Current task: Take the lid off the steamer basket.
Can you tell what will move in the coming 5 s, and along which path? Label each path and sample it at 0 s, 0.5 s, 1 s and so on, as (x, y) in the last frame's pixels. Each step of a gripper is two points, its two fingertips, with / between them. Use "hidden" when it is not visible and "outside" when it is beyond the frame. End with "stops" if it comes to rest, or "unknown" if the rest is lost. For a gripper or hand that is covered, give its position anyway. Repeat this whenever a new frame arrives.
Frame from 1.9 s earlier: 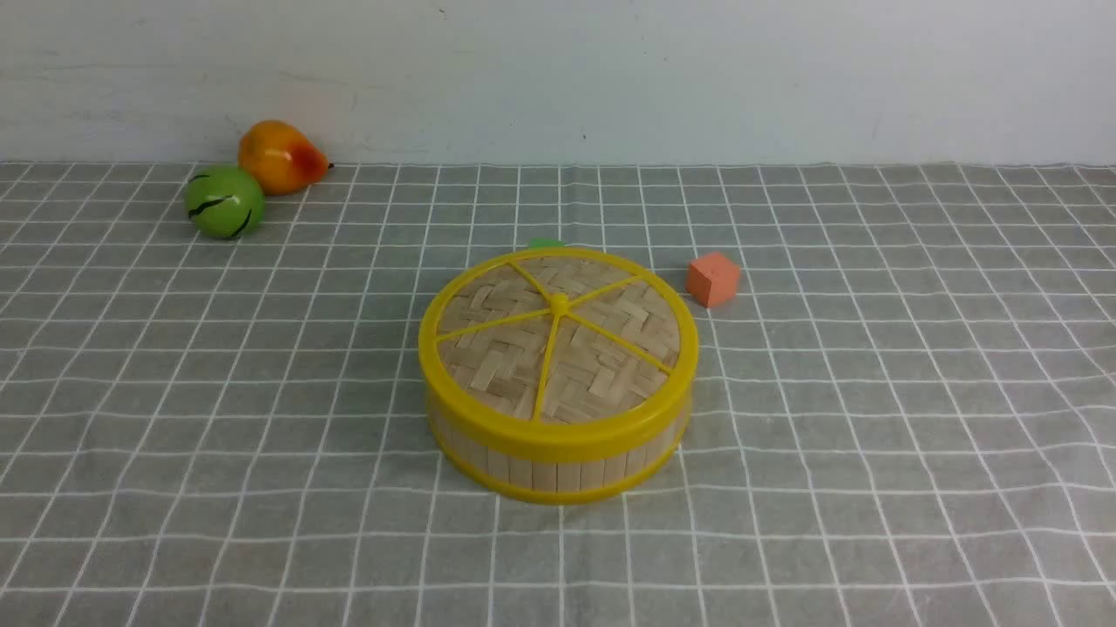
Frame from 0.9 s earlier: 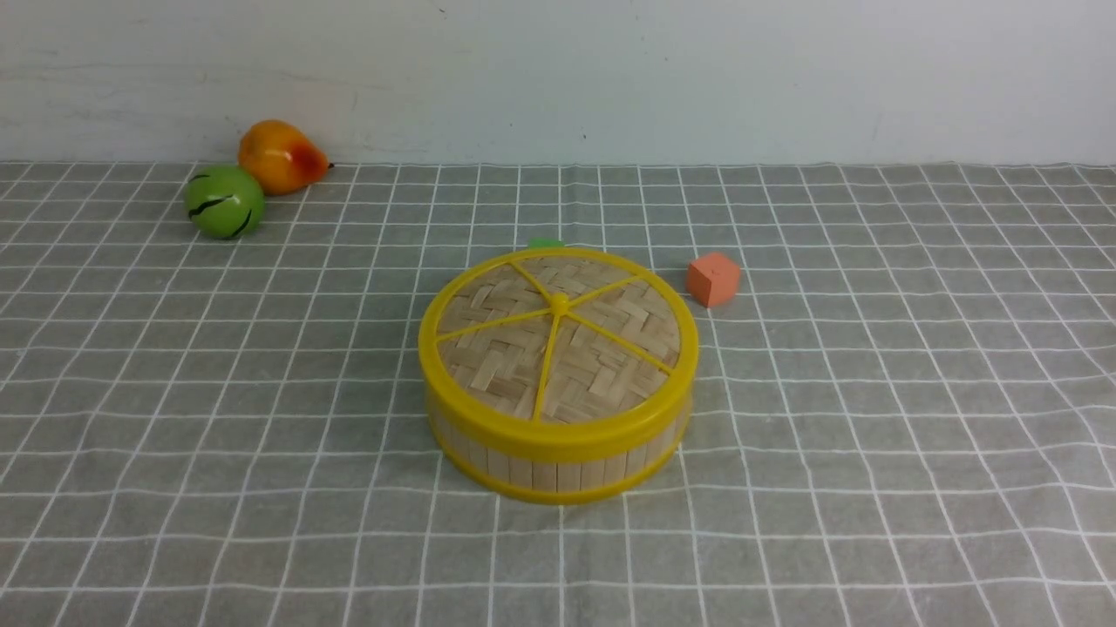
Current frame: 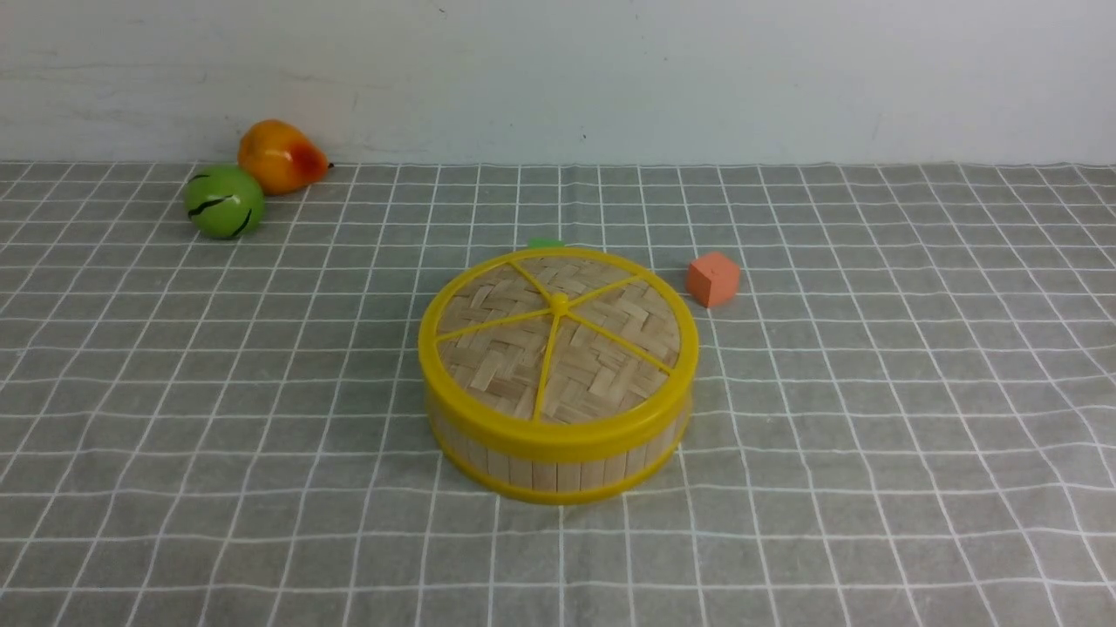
yellow-rimmed woven bamboo steamer lid: (558, 345) (558, 345) (558, 345) (558, 345) (558, 345) (558, 345) (558, 345) (519, 262) (353, 182) (239, 320) (254, 367)
robot's left gripper: outside outside outside (370, 100)/(370, 100) (559, 240)/(572, 244) (541, 282)/(586, 302) (551, 297)/(570, 304) (553, 249)/(569, 254) (276, 55)/(295, 57) (219, 262)/(236, 262) (243, 351)/(269, 350)

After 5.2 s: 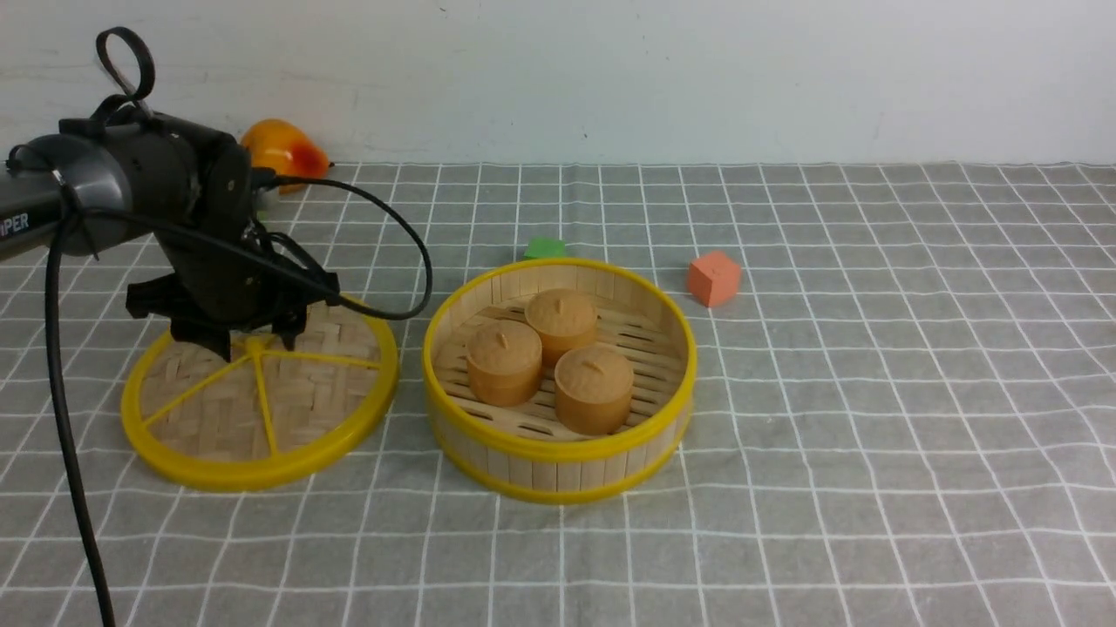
robot's left gripper: (231, 347)/(287, 343) (210, 92)/(210, 92) (12, 410)/(12, 410) outside outside outside outside outside outside outside outside

